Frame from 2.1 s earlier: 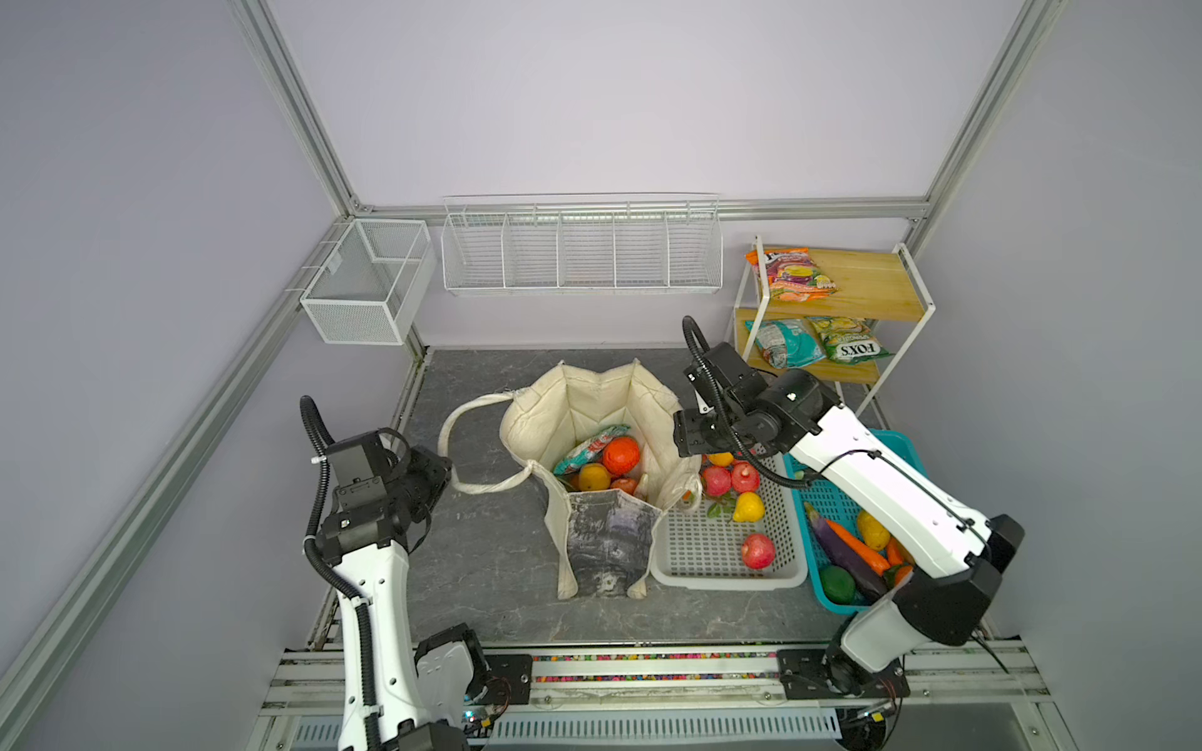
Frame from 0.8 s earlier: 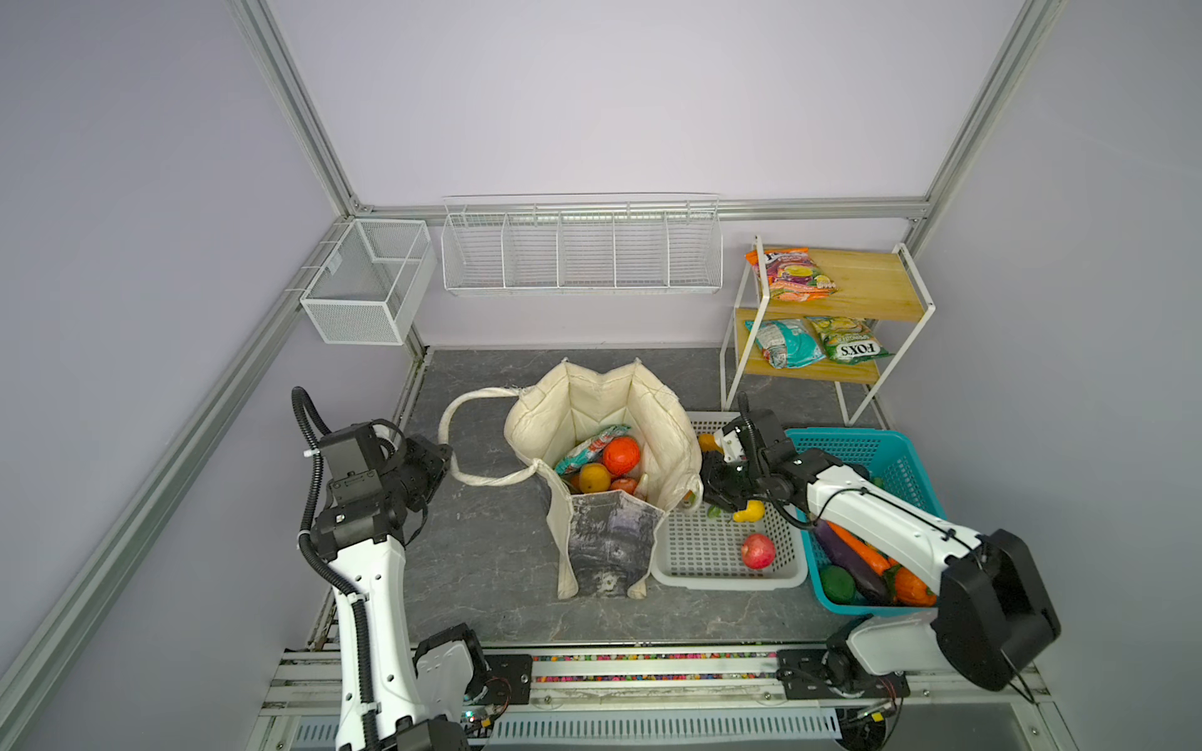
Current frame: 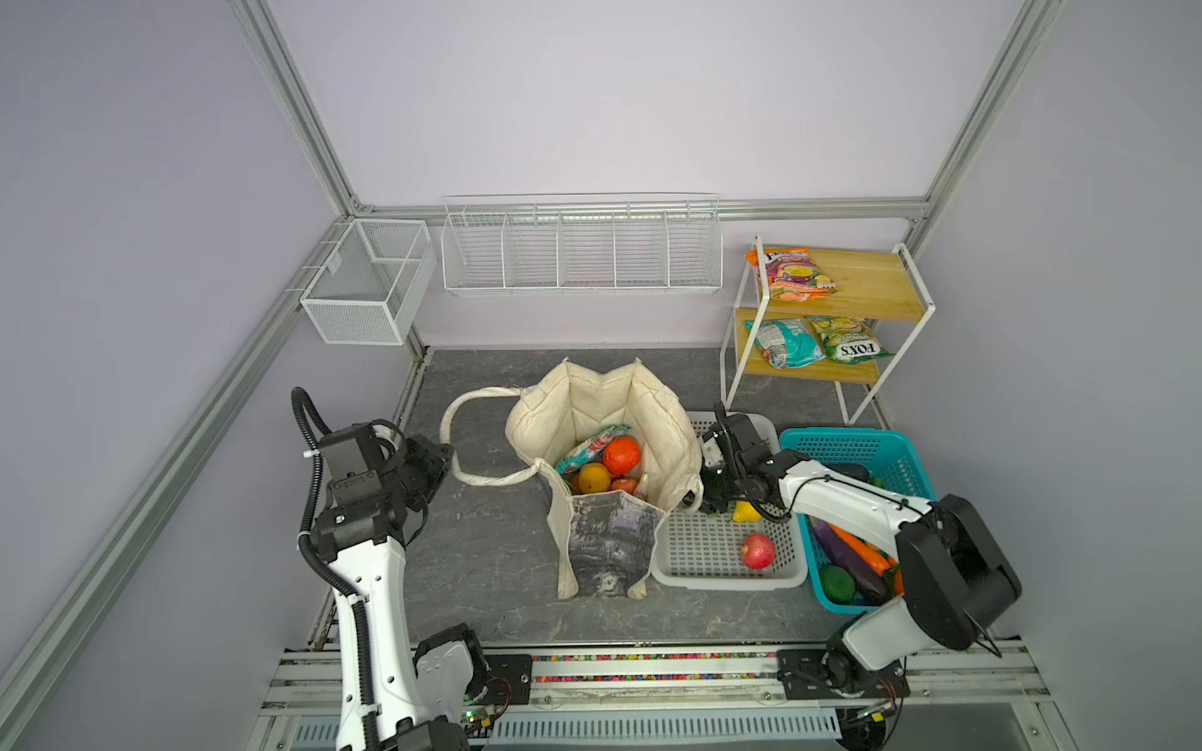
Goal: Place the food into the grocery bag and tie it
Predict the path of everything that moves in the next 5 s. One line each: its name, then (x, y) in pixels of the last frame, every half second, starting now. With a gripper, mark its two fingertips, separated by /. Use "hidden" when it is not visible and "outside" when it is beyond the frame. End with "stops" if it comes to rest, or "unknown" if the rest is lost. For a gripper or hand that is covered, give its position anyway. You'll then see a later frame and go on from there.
robot's left gripper: (449, 452)/(450, 450) (449, 451)/(450, 449) (449, 449)/(450, 447) (436, 420)/(437, 418) (459, 394)/(460, 393) (479, 368)/(480, 366) (509, 344)/(510, 343) (549, 335)/(550, 334) (569, 336)/(570, 335) (578, 346)/(580, 345) (564, 342)/(565, 342)
robot's right gripper: (662, 489)/(676, 499) (669, 490)/(676, 495) (702, 467)/(706, 470) (730, 445)/(735, 447) (726, 416)/(730, 418) (701, 385)/(705, 387) (652, 370)/(654, 370) (588, 385)/(590, 385) (558, 390)/(560, 390) (554, 363)/(556, 364) (557, 398)/(558, 397)

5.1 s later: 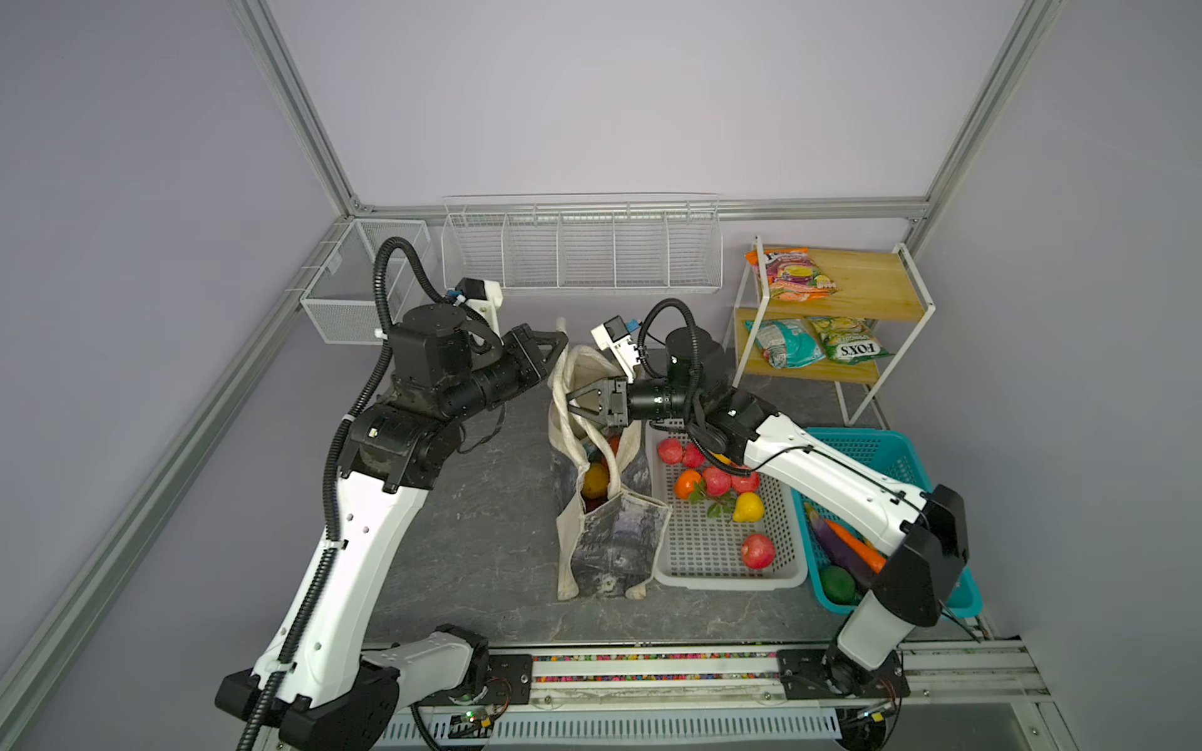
robot's left gripper: (563, 341)/(563, 340) (574, 340)/(576, 339) (591, 351)/(592, 350) (591, 379)/(604, 373) (547, 379)/(573, 366) (541, 357)/(562, 342) (572, 357)/(592, 348) (581, 350)/(595, 344) (587, 349)/(594, 346) (591, 343)/(593, 343) (602, 343)/(605, 342)
robot's right gripper: (559, 404)/(560, 404) (552, 406)/(552, 405) (551, 374)/(552, 372) (556, 364)/(557, 362) (560, 358)/(560, 357) (565, 368)/(566, 365) (568, 370)/(570, 367) (569, 372)/(571, 369) (571, 372)/(572, 369) (574, 387)/(580, 376) (595, 391)/(609, 371)

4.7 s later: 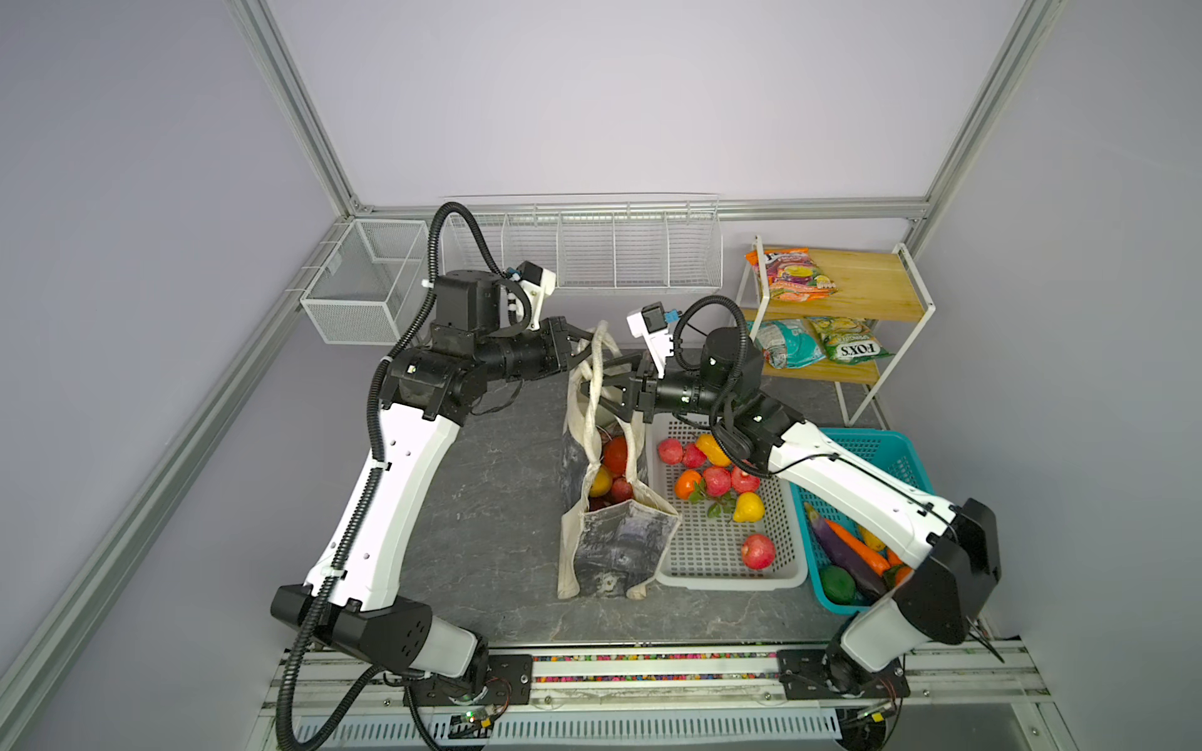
robot's left gripper: (597, 344)/(600, 343) (604, 343)/(606, 342) (608, 343)/(611, 342) (623, 352)/(625, 351) (623, 353)/(625, 352) (634, 352)/(637, 351) (623, 349)/(625, 348) (620, 349)/(623, 348) (628, 350)/(630, 349) (633, 351)/(635, 350) (636, 358)/(638, 357)
robot's right gripper: (581, 388)/(590, 372) (607, 393)/(626, 368) (641, 389)/(662, 366) (664, 378)/(688, 355) (657, 370)/(677, 359) (631, 376)/(650, 360) (657, 393)/(675, 380) (626, 424)/(634, 408) (611, 439)/(614, 417) (618, 442)/(619, 410) (603, 446)/(603, 408)

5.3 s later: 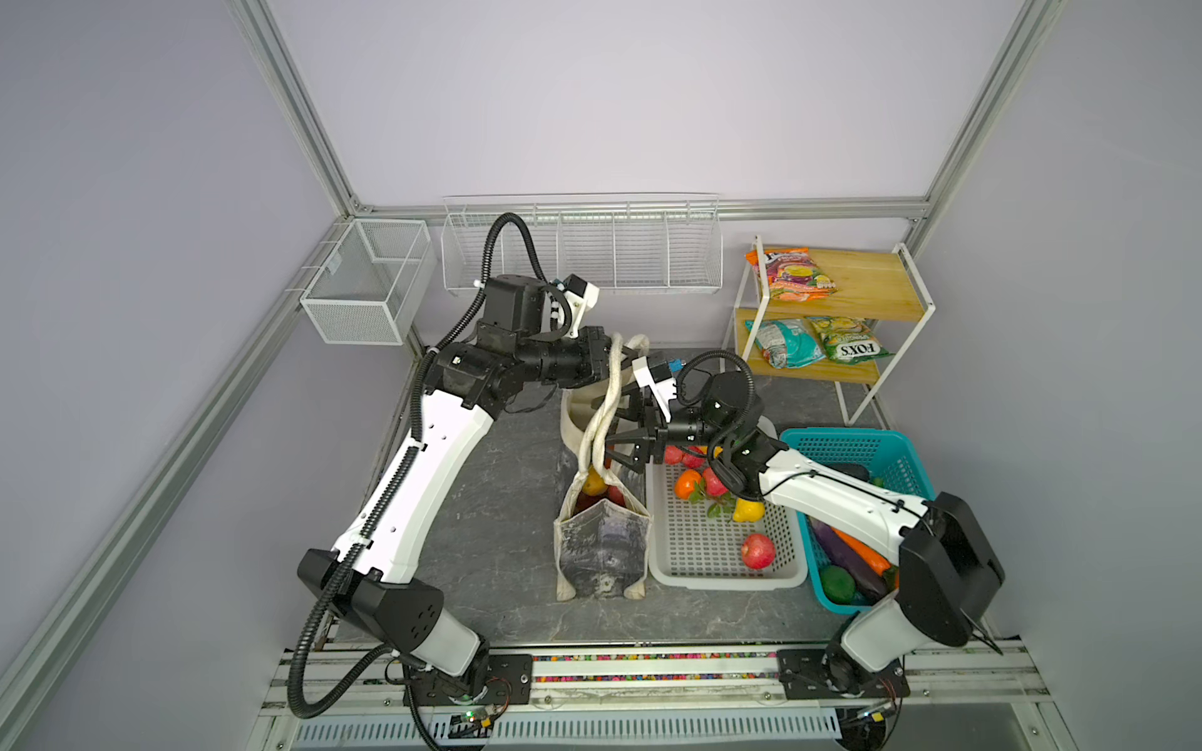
cream canvas tote bag: (601, 475) (599, 475) (575, 488) stops
robot's left gripper: (634, 360)/(636, 359) (634, 363)/(636, 362) (633, 365)/(635, 364) (625, 362)/(627, 361) (615, 359)/(618, 358) (606, 358)/(608, 357) (596, 361)/(598, 360) stops
robot's right gripper: (591, 445)/(591, 406) (586, 445)/(586, 405) (575, 412)/(576, 383) (566, 406)/(570, 383) (562, 402)/(565, 395) (575, 423)/(576, 420) (590, 441)/(592, 437) (568, 431)/(578, 413) (553, 415)/(567, 393) (555, 397)/(562, 385) (573, 404)/(574, 402)

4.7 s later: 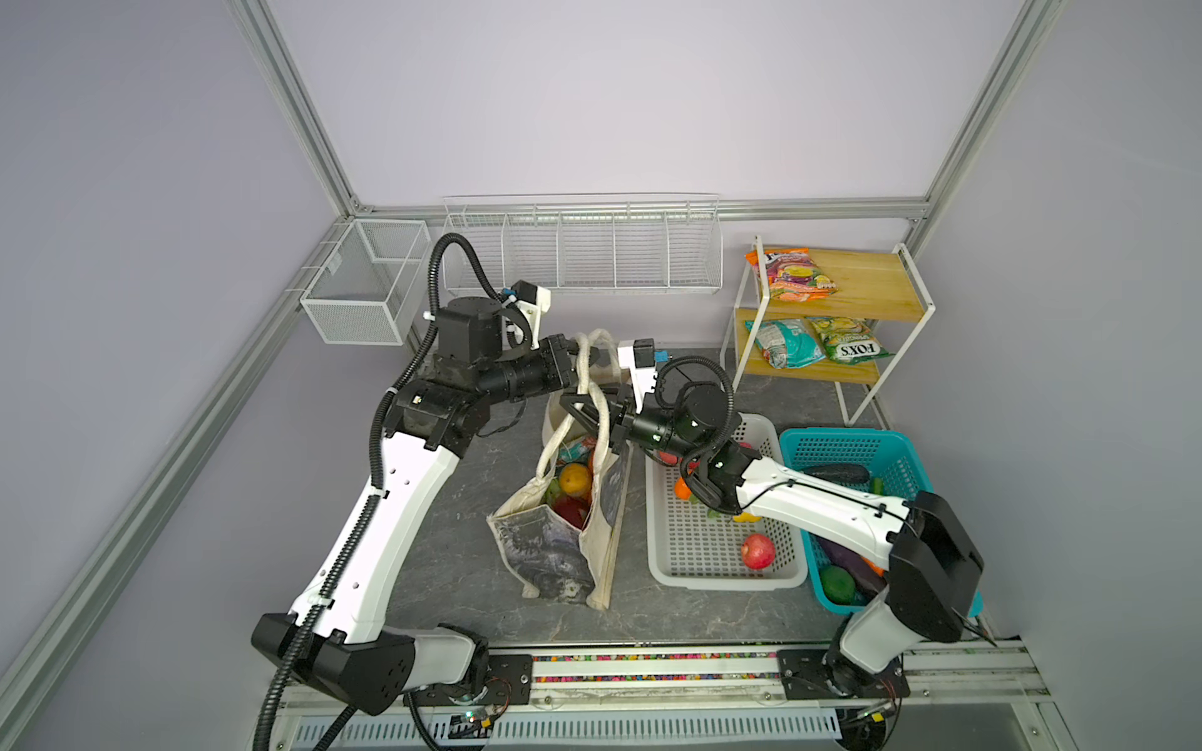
robot's left gripper: (594, 356)/(597, 355) (585, 361)/(588, 360) (559, 377)/(561, 376) (554, 401)/(557, 400) (541, 423)/(543, 423) (512, 417)/(515, 417) (473, 410)/(476, 409) (471, 433)/(473, 431) (471, 441)/(473, 439) (472, 440)/(474, 438) (477, 427)/(479, 426)
robot's right gripper: (561, 398)/(564, 392) (584, 410)/(585, 408) (610, 420)/(612, 418) (628, 418)/(630, 417) (643, 426)/(646, 424) (658, 427)/(660, 425) (662, 426)/(665, 424) (687, 441)/(689, 440) (699, 449)/(702, 448) (694, 446)/(697, 445) (685, 442)/(689, 440)

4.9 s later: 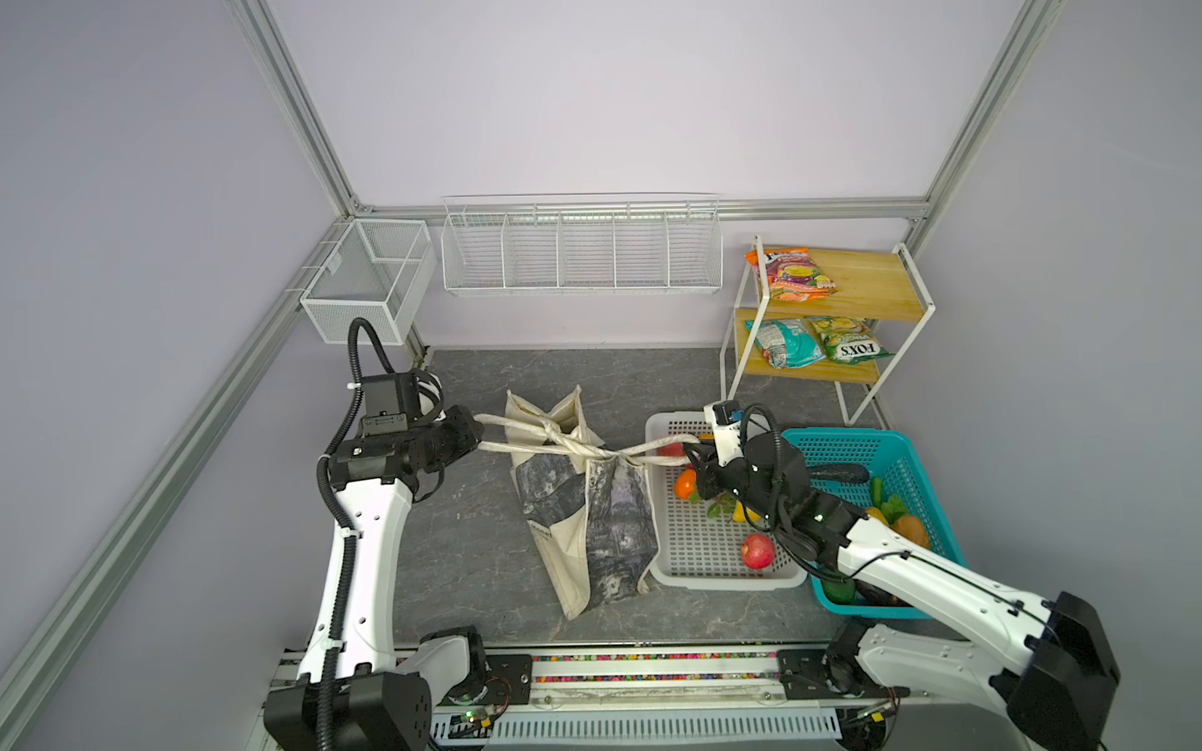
robot's left gripper: (477, 430)/(479, 428) (471, 428)/(474, 426) (479, 422)/(482, 420) (463, 422)/(480, 410) (445, 418)/(480, 396) (431, 408)/(473, 384) (378, 393)/(429, 359) (373, 465)/(417, 429) (365, 502)/(408, 460) (388, 505)/(431, 469) (409, 489)/(452, 460)
robot's right gripper: (684, 445)/(690, 442) (693, 441)/(696, 440) (695, 450)/(698, 449) (691, 453)/(717, 444) (684, 461)/(725, 443) (691, 453)/(733, 432) (734, 424)/(784, 408) (805, 425)/(857, 429) (827, 450)/(874, 462) (803, 450)/(846, 457) (796, 446)/(838, 452)

